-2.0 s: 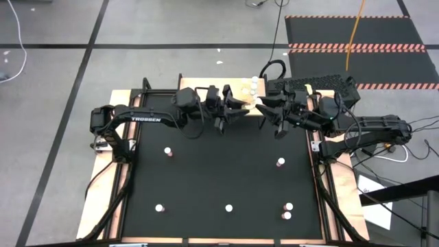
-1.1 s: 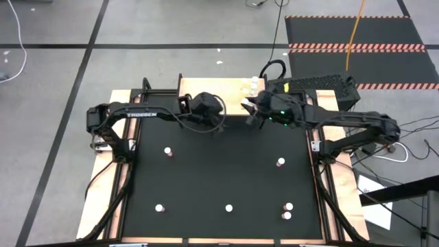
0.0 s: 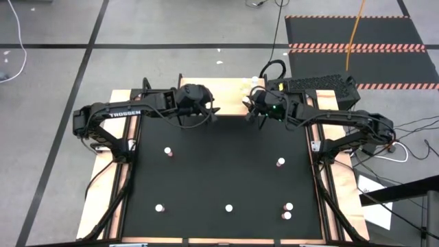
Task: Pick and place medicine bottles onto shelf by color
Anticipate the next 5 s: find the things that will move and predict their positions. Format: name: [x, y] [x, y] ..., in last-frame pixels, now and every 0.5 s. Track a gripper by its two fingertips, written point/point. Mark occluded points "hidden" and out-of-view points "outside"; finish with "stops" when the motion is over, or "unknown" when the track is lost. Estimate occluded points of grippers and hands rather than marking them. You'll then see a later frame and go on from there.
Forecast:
left gripper: [215, 99]/[220, 108] [215, 96]/[222, 106] [215, 96]/[222, 105] [215, 97]/[222, 105] [216, 99]/[222, 108] [217, 104]/[223, 113] stops
right gripper: [246, 97]/[242, 102] [246, 97]/[241, 103] [245, 98]/[241, 104] [246, 97]/[240, 104] [254, 95]/[250, 103] [271, 120]/[269, 129] [277, 150]/[275, 162] [277, 157]/[275, 169] [276, 158]/[275, 169] [277, 158]/[277, 167] [273, 156]/[274, 164]

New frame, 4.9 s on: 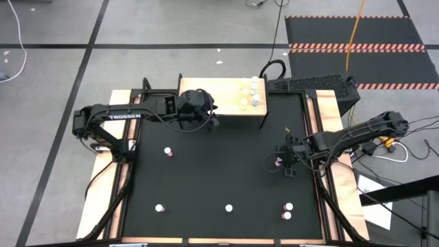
purple bottle with white cap: [279, 162] [261, 150] hidden hidden hidden hidden hidden hidden [234, 83] stops
left gripper: [218, 107]/[220, 117] [211, 104]/[218, 113] [198, 96]/[203, 104] [193, 95]/[198, 103] [193, 96]/[198, 103] [194, 96]/[198, 104] [194, 97]/[199, 105] [194, 97]/[199, 106] [195, 98]/[200, 106] [197, 99]/[203, 107] [207, 108]/[211, 118]
right gripper: [277, 158]/[277, 166] [259, 146]/[259, 154] [234, 108]/[234, 115] [230, 86]/[230, 92] [230, 78]/[230, 84] [230, 78]/[230, 84] [230, 79]/[230, 85] [230, 78]/[231, 85] [232, 75]/[233, 86] [243, 72]/[242, 82] [260, 90]/[258, 102]

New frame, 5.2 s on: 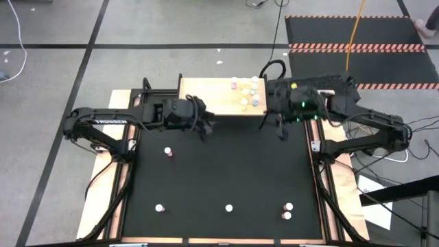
left gripper: [214, 114]/[215, 124] [220, 143]/[223, 156] [200, 163]/[203, 174] [196, 173]/[198, 185] [202, 179]/[202, 192] [208, 181]/[207, 196] [208, 180]/[208, 194] [208, 179]/[208, 193] [208, 178]/[209, 191] stops
right gripper: [268, 103]/[266, 116] [257, 162]/[256, 174] [235, 191]/[235, 204] [241, 195]/[242, 208] [243, 200]/[245, 214] [238, 202]/[239, 216] [233, 201]/[234, 215] [227, 201]/[229, 214] [225, 201]/[227, 214] stops

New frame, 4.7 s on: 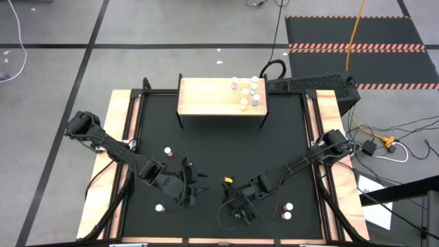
purple bottle with white cap: hidden [229, 208] [229, 208] [229, 208] [229, 207] [230, 202] [231, 193] [232, 160] [234, 107] [235, 91] [234, 91]
left gripper: [209, 176]/[209, 189] [209, 176]/[209, 189] [209, 176]/[209, 189] [209, 176]/[209, 189] [209, 176]/[209, 189] [208, 175]/[209, 188] [208, 175]/[209, 188] [209, 166]/[210, 179] [211, 150]/[213, 162] [211, 143]/[213, 153] [211, 141]/[213, 151]
right gripper: [224, 201]/[226, 214] [224, 201]/[226, 214] [224, 202]/[227, 214] [226, 203]/[228, 213] [226, 204]/[228, 212] [227, 198]/[229, 206] [228, 189]/[229, 197] [229, 155]/[230, 163] [231, 102]/[230, 109] [231, 86]/[230, 92] [231, 86]/[230, 93]

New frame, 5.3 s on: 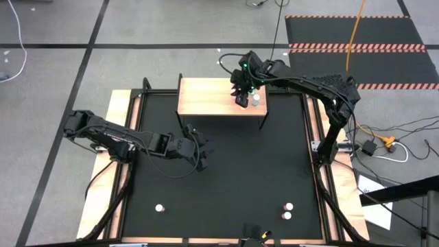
purple bottle with white cap: [160, 209] [160, 209] [160, 209] [160, 209] [160, 209] [160, 209] [160, 209] [160, 209] [159, 205] [158, 200] [168, 200]
left gripper: [211, 141]/[213, 151] [211, 141]/[213, 151] [211, 141]/[213, 151] [211, 141]/[213, 152] [210, 150]/[212, 163] [195, 153]/[198, 165] [177, 172]/[178, 184] [158, 195]/[157, 208] [153, 201]/[153, 214] [157, 196]/[159, 209] [158, 199]/[161, 208]
right gripper: [231, 88]/[230, 95] [231, 88]/[230, 95] [232, 82]/[230, 93] [235, 84]/[233, 95] [252, 149]/[253, 162] [234, 177]/[234, 190] [220, 181]/[220, 194] [210, 182]/[210, 194] [206, 182]/[205, 194] [205, 183]/[204, 194] [202, 175]/[201, 187]

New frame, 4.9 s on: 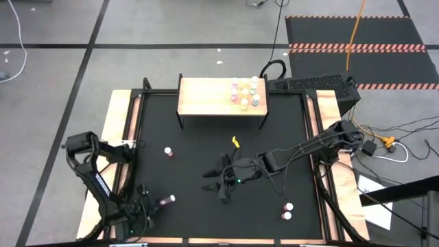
purple bottle with white cap: [167, 200] [170, 200] [171, 200] [172, 198] [181, 189] [181, 188] [182, 187] [182, 186] [195, 177] [206, 168] [209, 161]
left gripper: [158, 199]/[160, 209] [161, 201]/[163, 208] [165, 196]/[167, 205] [167, 194]/[169, 203] [183, 177]/[185, 187] [182, 179]/[185, 188] [181, 180]/[184, 189] [180, 182]/[183, 189] [194, 175]/[197, 181] [205, 166]/[207, 172] [208, 160]/[209, 166]
right gripper: [202, 176]/[201, 188] [200, 173]/[199, 185] [200, 174]/[200, 186] [198, 174]/[198, 186] [193, 161]/[193, 172] [195, 162]/[195, 174] [197, 164]/[198, 175] [200, 165]/[201, 176] [199, 163]/[201, 173] [202, 155]/[204, 167] [207, 145]/[209, 159]

